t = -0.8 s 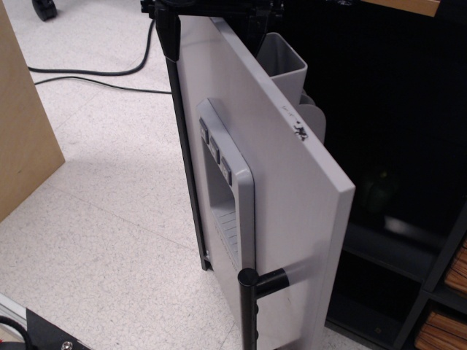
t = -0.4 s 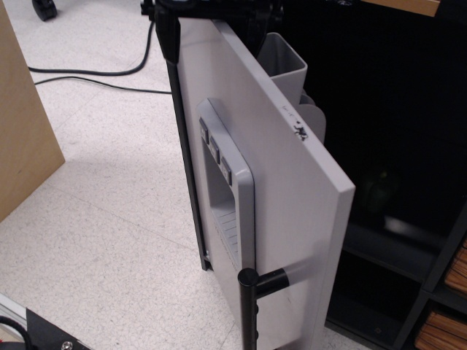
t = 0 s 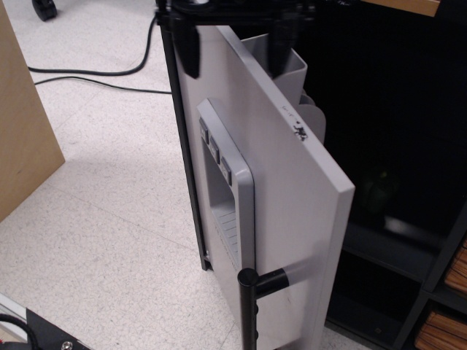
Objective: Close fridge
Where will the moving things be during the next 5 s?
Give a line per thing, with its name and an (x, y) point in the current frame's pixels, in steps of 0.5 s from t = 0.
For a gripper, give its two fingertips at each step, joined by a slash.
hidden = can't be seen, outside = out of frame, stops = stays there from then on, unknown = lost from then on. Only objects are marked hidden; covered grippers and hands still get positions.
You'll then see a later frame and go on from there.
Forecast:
gray toy fridge door: (261, 191) (261, 191) (281, 185) (297, 177) (299, 175) (299, 175) (305, 167) (311, 157) (313, 151) stops
black robot gripper: (194, 78)/(274, 78) (239, 128)/(333, 133) (301, 145)/(402, 143) (347, 104)/(450, 101) (281, 147)/(371, 157) (241, 197)/(314, 223) (290, 184)/(361, 207) (328, 161)/(398, 177) (345, 150)/(413, 165) (349, 149)/(414, 164) (317, 156)/(383, 173)

